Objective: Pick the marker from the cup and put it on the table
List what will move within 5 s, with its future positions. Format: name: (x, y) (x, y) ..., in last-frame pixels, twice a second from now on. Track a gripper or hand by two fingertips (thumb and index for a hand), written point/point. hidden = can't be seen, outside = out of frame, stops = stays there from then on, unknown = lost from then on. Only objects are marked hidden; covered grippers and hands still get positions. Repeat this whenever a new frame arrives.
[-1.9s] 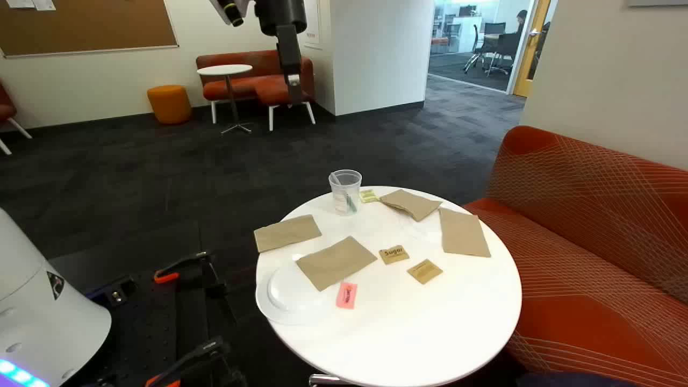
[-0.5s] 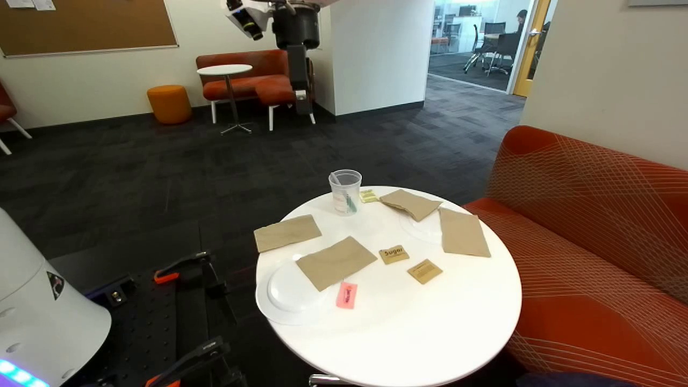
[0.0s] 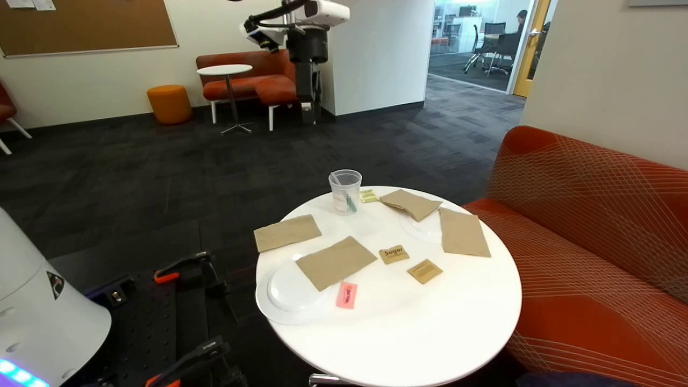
gripper: (311, 124)/(316, 120) (320, 135)/(325, 125) (324, 147)/(330, 134) (333, 155)/(338, 140) (336, 160)/(341, 144) (336, 161)/(341, 146) (335, 164)/(338, 155) (335, 172)/(338, 162) (335, 174)/(338, 166) stops

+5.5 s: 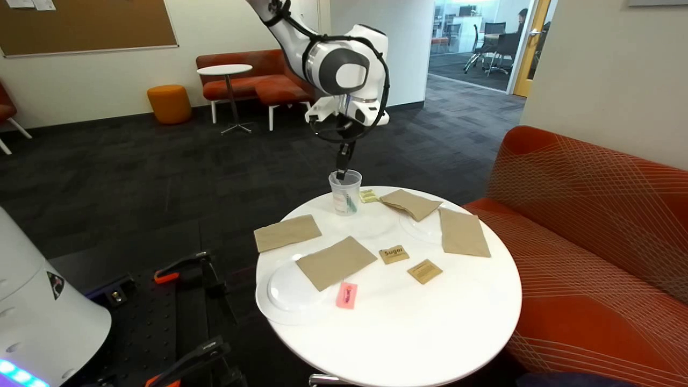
green-capped marker: (344, 193) (344, 193) (344, 193) (344, 193) (344, 193) (346, 190) (345, 178) (342, 154) (342, 134) (356, 144) (374, 169)
human hand on the right: outside outside outside outside outside outside outside outside (444, 33)/(446, 35) (458, 41)/(460, 44) (484, 41)/(486, 45)
gripper: (341, 178)/(344, 170) (341, 184)/(345, 176) (340, 187)/(344, 180) (339, 191)/(343, 184) (339, 190)/(341, 186) (341, 187)/(343, 185) (339, 173)/(340, 171) (331, 146)/(332, 144) (337, 128)/(337, 126) (350, 139)/(350, 138) (368, 164)/(368, 163)

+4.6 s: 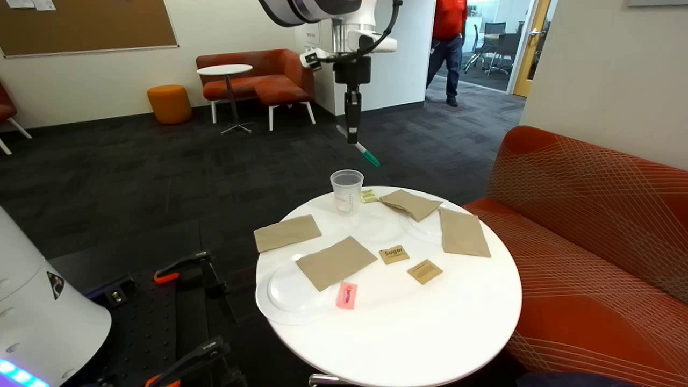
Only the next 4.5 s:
green-capped marker: (359, 146) (377, 174) (377, 196) (370, 209) (365, 220) (361, 230) (358, 234) stops
human hand on the left: outside (435, 54)/(433, 57) (424, 58)/(422, 61) outside outside (221, 62)/(221, 66) (157, 65)/(160, 70) outside outside outside
human hand on the right: (461, 43)/(462, 46) (489, 40)/(493, 44) (480, 56)/(482, 61) (433, 67)/(435, 72) (349, 75)/(352, 80) (256, 85)/(261, 90) (229, 102)/(235, 106) outside outside outside
gripper: (353, 143)/(353, 141) (371, 171)/(370, 169) (372, 195)/(372, 193) (364, 206)/(363, 204) (359, 218)/(358, 215) (357, 227)/(356, 220) (363, 213)/(361, 199) (372, 180)/(370, 166) (345, 152)/(349, 140) (332, 139)/(338, 128)

